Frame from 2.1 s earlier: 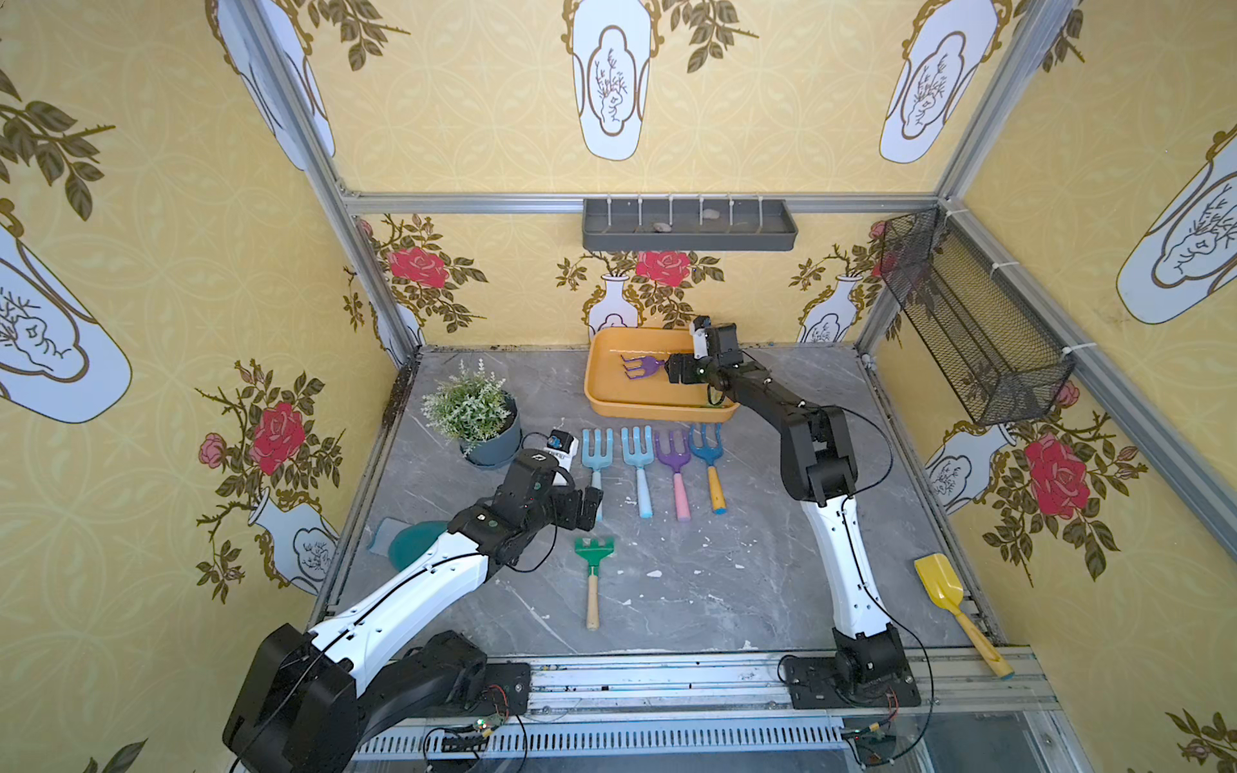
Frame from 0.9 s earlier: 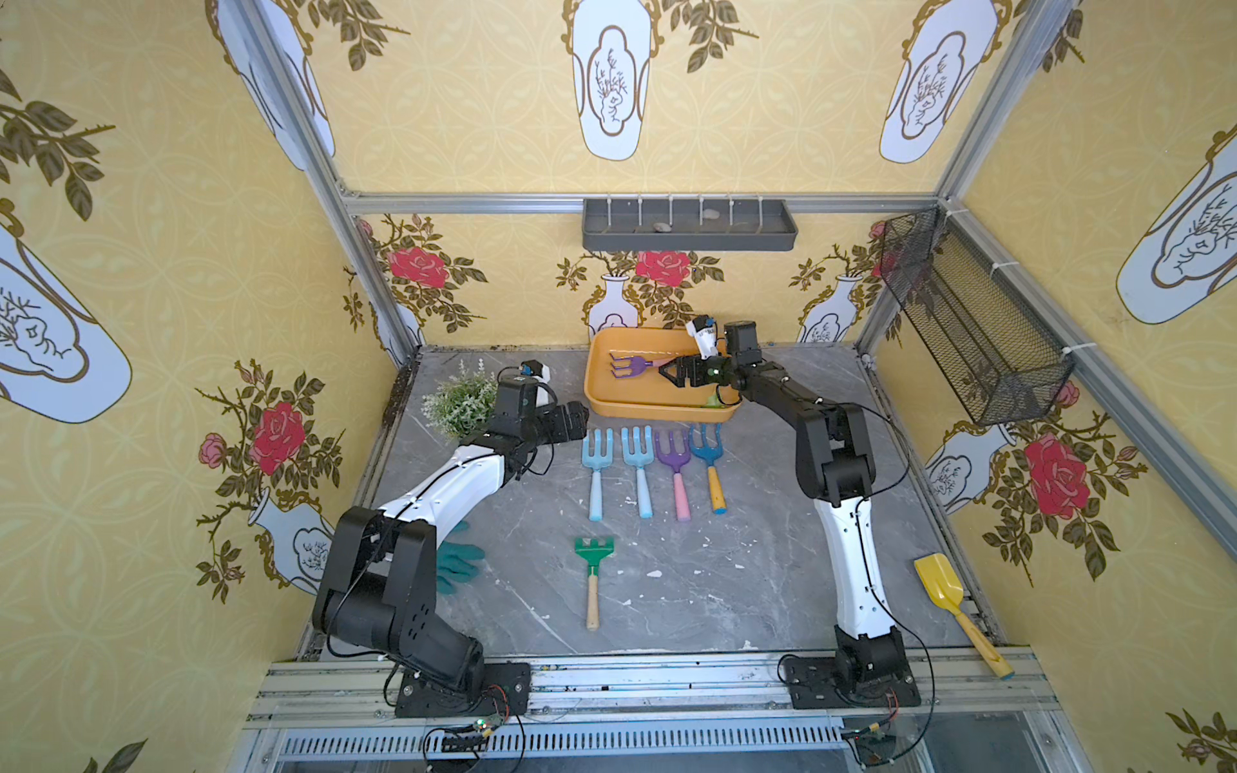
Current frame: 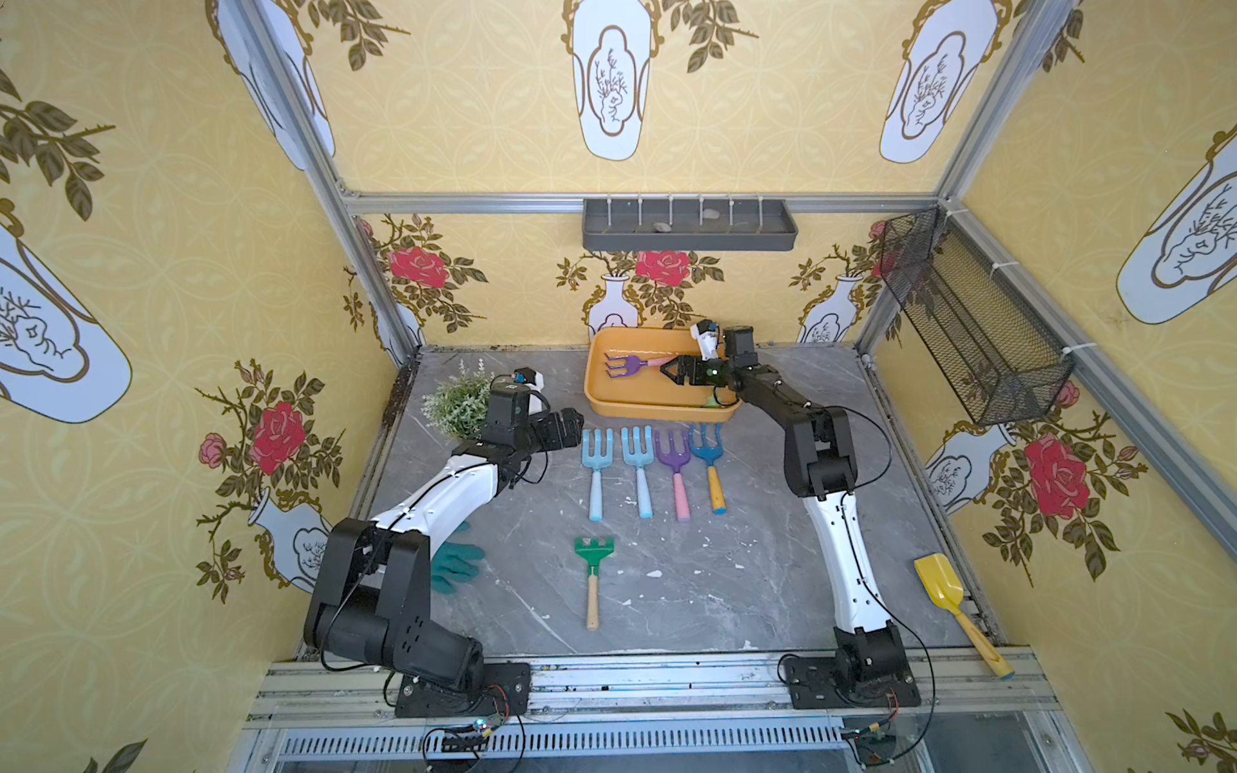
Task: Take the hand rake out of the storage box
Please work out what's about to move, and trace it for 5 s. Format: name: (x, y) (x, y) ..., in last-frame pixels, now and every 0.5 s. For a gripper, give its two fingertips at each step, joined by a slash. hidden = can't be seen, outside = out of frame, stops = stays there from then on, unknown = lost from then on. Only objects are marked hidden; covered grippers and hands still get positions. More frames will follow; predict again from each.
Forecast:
purple hand fork with pink handle: (646, 363) (646, 363) (645, 363) (640, 364) (632, 368) (630, 374) (632, 371) (640, 361) (640, 354) (639, 424) (635, 506)
robot's left gripper: (539, 423)/(582, 421) (536, 424)/(579, 421) (556, 385)/(595, 379) (567, 380)/(603, 371) (572, 381)/(606, 372) (574, 375)/(609, 367) (569, 362)/(610, 361) (544, 374)/(589, 377) (535, 394)/(581, 396) (515, 426)/(565, 431) (510, 437)/(560, 442)
robot's right gripper: (662, 367)/(686, 367) (663, 358)/(688, 357) (661, 355)/(686, 357) (656, 364)/(678, 366) (652, 368)/(671, 367) (645, 377)/(667, 369) (654, 381)/(666, 376) (661, 380)/(669, 376) (664, 375)/(672, 371) (656, 457)/(668, 455) (647, 553)/(660, 550)

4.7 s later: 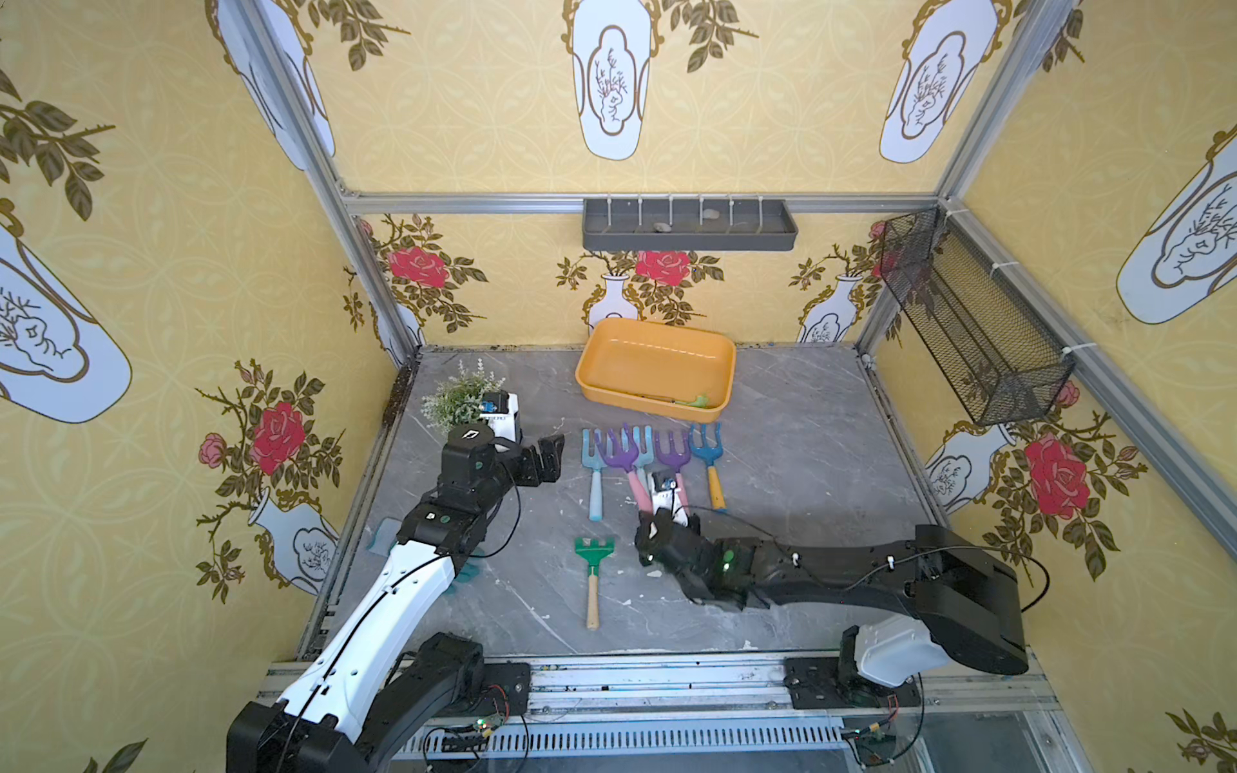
purple hand fork with pink handle: (630, 473) (638, 528) (647, 554) (653, 556) (653, 560) (653, 566) stops
robot's left gripper: (513, 435)/(563, 440) (508, 441)/(558, 445) (511, 444)/(560, 448) (561, 463)/(609, 472) (545, 506)/(594, 504) (548, 508)/(597, 505) (553, 499)/(602, 499) (546, 491)/(597, 494) (544, 491)/(595, 496) (532, 491)/(583, 495) (522, 486)/(573, 490)
robot's right gripper: (643, 512)/(656, 509) (658, 577)/(671, 573) (669, 608)/(682, 604) (648, 547)/(690, 538) (643, 515)/(669, 509) (624, 523)/(648, 514) (631, 587)/(657, 572) (648, 587)/(657, 583) (648, 583)/(658, 581) (639, 510)/(671, 507) (667, 360)/(695, 356)

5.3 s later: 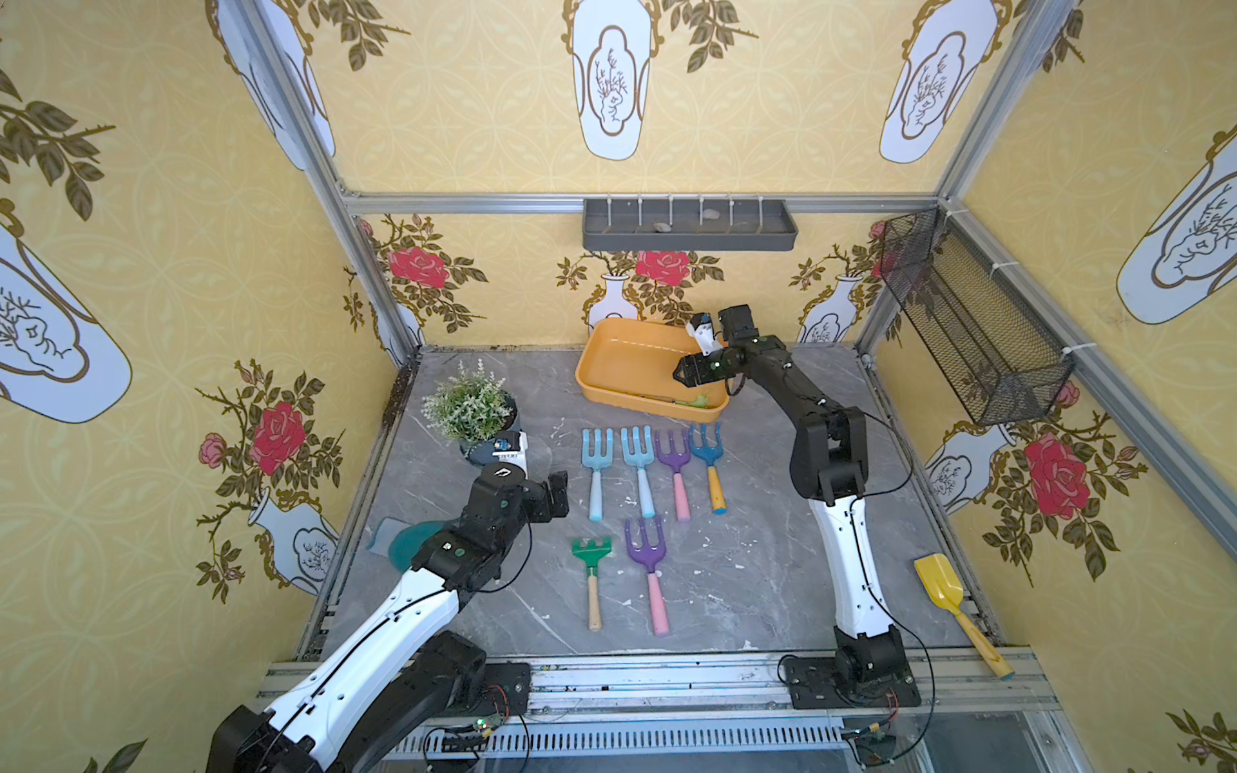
robot's left gripper: (515, 474)/(566, 477) (529, 449)/(580, 455) (525, 450)/(576, 455) (530, 449)/(580, 452) (517, 378)/(565, 369) (530, 370)/(576, 360) (535, 375)/(581, 367) (535, 377)/(581, 370) (534, 376)/(580, 370) (532, 370)/(578, 364) (567, 366)/(615, 370)
robot's right gripper: (674, 375)/(699, 368) (650, 394)/(673, 376) (663, 387)/(683, 371) (668, 372)/(690, 357) (660, 392)/(684, 377) (687, 372)/(703, 371) (692, 394)/(706, 396) (696, 397)/(709, 399) (700, 400)/(708, 401) (708, 385)/(709, 385) (704, 366)/(705, 365)

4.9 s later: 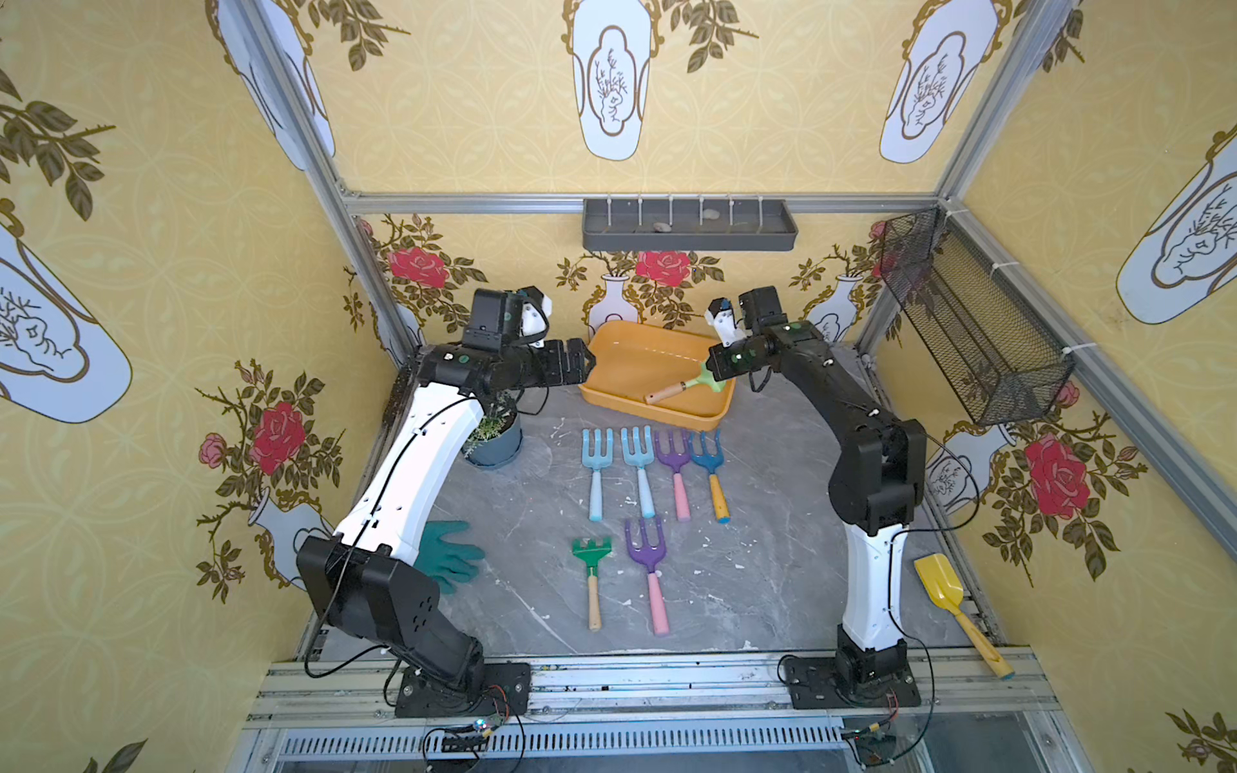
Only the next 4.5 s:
light green hand rake with wooden handle: (684, 386) (684, 516) (690, 574) stops
robot's left gripper: (547, 364)/(594, 363) (585, 400)/(632, 411) (543, 415)/(593, 417) (533, 418)/(584, 418) (521, 419)/(572, 419) (438, 496)/(494, 490) (441, 477)/(493, 475) (447, 467)/(499, 467) stops
robot's right gripper: (709, 365)/(710, 365) (680, 470)/(680, 468) (676, 532)/(675, 530) (678, 538)/(678, 536) (678, 527)/(676, 483) (755, 437)/(797, 428) (795, 424)/(836, 427) (802, 420)/(843, 422) (828, 415)/(874, 422) (821, 445)/(868, 455)

